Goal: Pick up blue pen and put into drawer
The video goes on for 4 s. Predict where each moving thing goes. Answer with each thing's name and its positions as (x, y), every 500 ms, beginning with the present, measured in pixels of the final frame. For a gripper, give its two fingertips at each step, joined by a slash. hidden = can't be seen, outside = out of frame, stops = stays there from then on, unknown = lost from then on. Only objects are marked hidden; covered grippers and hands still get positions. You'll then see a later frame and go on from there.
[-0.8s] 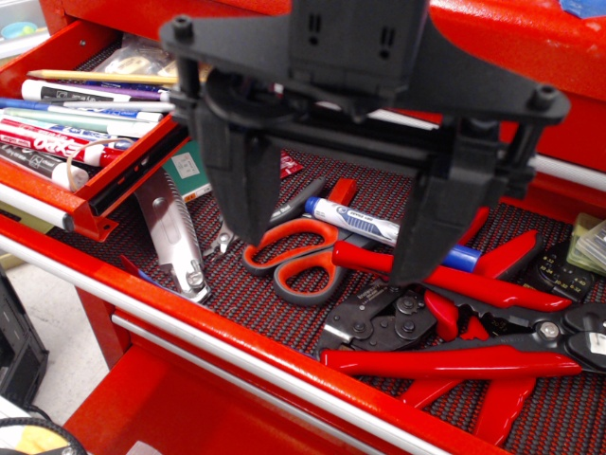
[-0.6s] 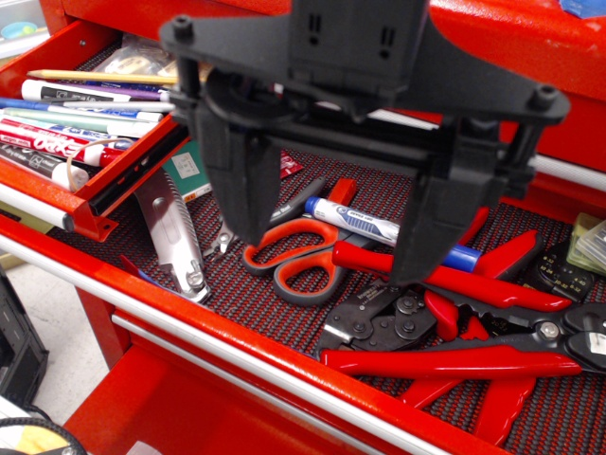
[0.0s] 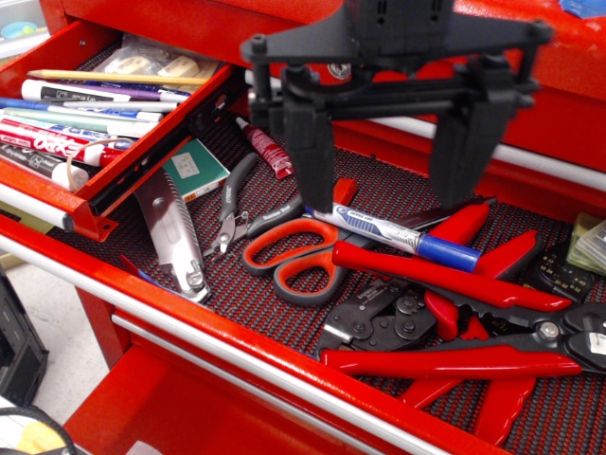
blue and white marker pen: (393, 233) (393, 233) (393, 233) (393, 233) (386, 227) (377, 213) (368, 200) (250, 146) (132, 91)
black robot gripper: (320, 212)/(449, 207) (406, 207)/(494, 171) (431, 230)/(512, 196) (413, 246)/(489, 216) (387, 259)/(456, 230) (384, 252)/(435, 228) (381, 246)/(414, 227) (244, 155)/(288, 144) (108, 65)/(162, 62)

